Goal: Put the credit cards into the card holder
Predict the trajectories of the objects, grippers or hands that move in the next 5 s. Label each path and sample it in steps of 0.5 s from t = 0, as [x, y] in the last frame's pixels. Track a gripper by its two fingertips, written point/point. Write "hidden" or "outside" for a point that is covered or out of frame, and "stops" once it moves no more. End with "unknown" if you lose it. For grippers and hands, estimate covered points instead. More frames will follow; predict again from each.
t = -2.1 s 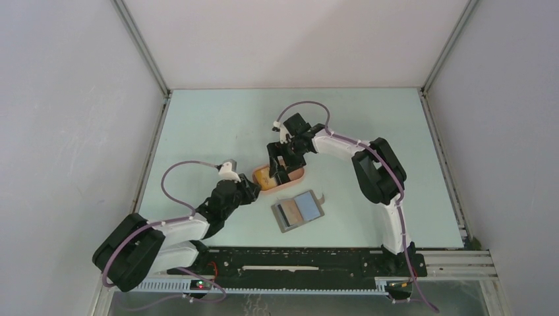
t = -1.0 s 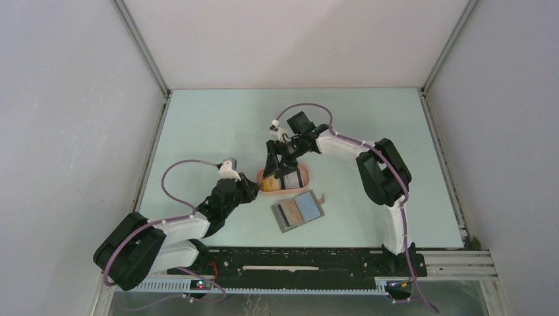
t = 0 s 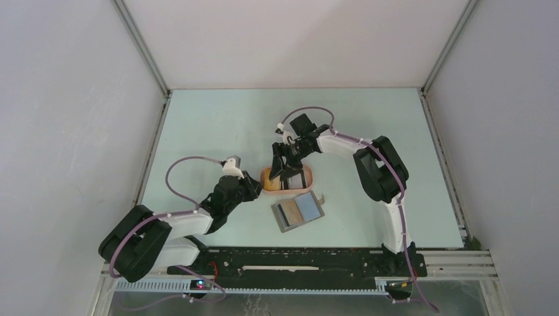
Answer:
black credit card: [285, 181] [286, 182] [286, 182] [286, 182] [286, 182] [286, 181] [286, 180] [289, 179] [296, 177] [300, 192] [300, 192]
robot's left gripper: [261, 184]/[263, 184] [262, 185]/[264, 184] [263, 185]/[265, 185] [264, 186]/[266, 185] [265, 186]/[267, 185] [265, 186]/[267, 186] [265, 186]/[266, 186] [261, 187]/[268, 186] [261, 180]/[270, 180] [280, 195]/[287, 205] [293, 195]/[298, 205]
robot's right gripper: [269, 179]/[279, 180] [267, 178]/[275, 180] [267, 178]/[277, 179] [268, 177]/[276, 180] [271, 175]/[279, 178] [277, 174]/[281, 176] [282, 175]/[283, 175] [289, 175]/[289, 175] [297, 173]/[297, 173] [301, 188]/[301, 188] [301, 189]/[301, 189]

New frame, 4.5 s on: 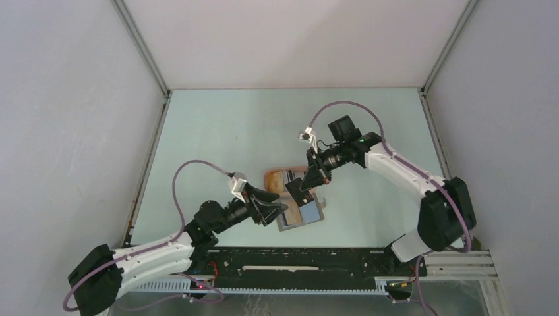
black credit card: [300, 192] [300, 192] [300, 192] [304, 201] [306, 202] [310, 206] [309, 206] [307, 206] [306, 209] [304, 212] [302, 214]
robot's left gripper: [280, 195]/[287, 204] [293, 195]/[298, 205] [303, 198]/[303, 198] [304, 206]/[304, 206] [296, 199]/[299, 205] [290, 205]/[293, 207] [289, 214]/[291, 215] [286, 212]/[288, 212] [281, 211]/[286, 211] [277, 215]/[282, 215] [274, 210]/[281, 211]
robot's right gripper: [300, 188]/[300, 188] [301, 189]/[301, 189] [302, 190]/[302, 189] [305, 194]/[304, 189] [307, 194]/[307, 194] [311, 198]/[311, 198] [309, 196]/[309, 196] [309, 197]/[309, 197] [308, 200]/[308, 200] [305, 205]/[305, 205] [305, 207]/[305, 207]

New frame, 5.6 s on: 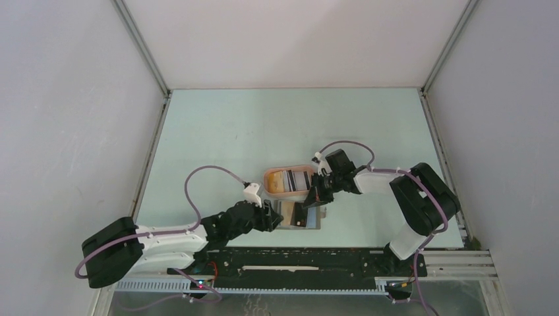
robot's left gripper: [273, 214]/[282, 217] [278, 210]/[298, 217] [286, 209]/[308, 218] [283, 208]/[306, 216] [279, 209]/[302, 215] [279, 209]/[300, 214] [279, 209]/[301, 215] [274, 213]/[295, 220] [265, 213]/[279, 215] [269, 217]/[283, 222] [267, 218]/[278, 222]

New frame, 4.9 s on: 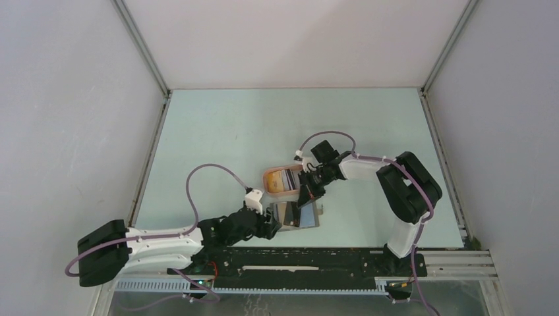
robot's left gripper: [267, 218]/[280, 223] [268, 218]/[276, 221] [271, 215]/[277, 217] [268, 214]/[282, 218] [273, 215]/[294, 220] [274, 215]/[298, 219] stops
robot's right gripper: [298, 207]/[298, 207] [296, 210]/[296, 210] [295, 211]/[295, 211] [294, 212]/[295, 211] [294, 213]/[295, 212] [294, 214]/[296, 213] [293, 214]/[296, 213] [293, 214]/[296, 213] [292, 213]/[298, 211] [296, 213]/[303, 209] [304, 204]/[308, 197]

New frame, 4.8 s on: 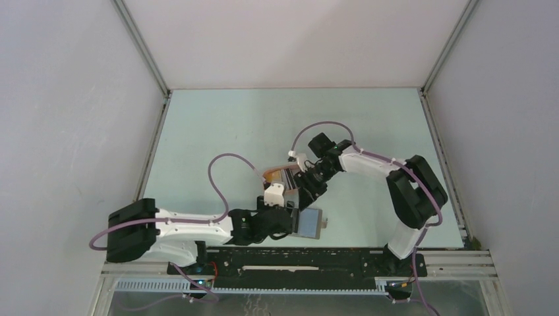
robot's left gripper: [276, 214]/[293, 218] [274, 202]/[294, 209] [267, 212]/[280, 215] [267, 216]/[273, 217] [270, 219]/[276, 219] [261, 212]/[275, 213] [260, 218]/[276, 218] [262, 216]/[278, 216] [265, 217]/[281, 218] [269, 218]/[279, 218] [266, 210]/[273, 209]
robot's right gripper: [300, 209]/[306, 204] [314, 199]/[316, 187] [313, 223]/[313, 223] [302, 221]/[302, 221] [298, 218]/[298, 218] [314, 212]/[311, 189] [321, 217]/[326, 202] [325, 216]/[326, 215] [332, 201]/[332, 201] [311, 202]/[311, 202] [291, 223]/[294, 217]

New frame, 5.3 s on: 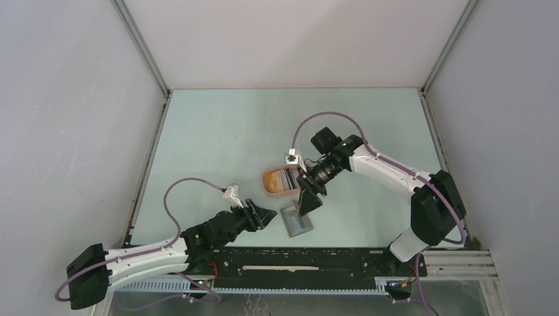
grey folding card holder: [296, 219] [296, 219] [296, 219] [297, 219] [297, 219] [297, 219] [310, 203] hidden [345, 196] stops
robot's left gripper: [267, 212]/[275, 211] [268, 210]/[276, 210] [274, 212]/[281, 213] [288, 215]/[293, 216] [285, 219]/[288, 220] [286, 220]/[289, 220] [281, 213]/[288, 214] [268, 205]/[276, 207] [271, 209]/[280, 211] [273, 209]/[283, 213] [315, 184]/[324, 190]
robot's right gripper: [299, 215]/[299, 206] [306, 208]/[306, 208] [296, 223]/[299, 220] [298, 220]/[301, 217] [303, 211]/[310, 206] [298, 217]/[303, 214] [306, 203]/[306, 203] [352, 172]/[352, 172] [348, 195]/[349, 189] [334, 213]/[339, 198] [353, 165]/[358, 161]

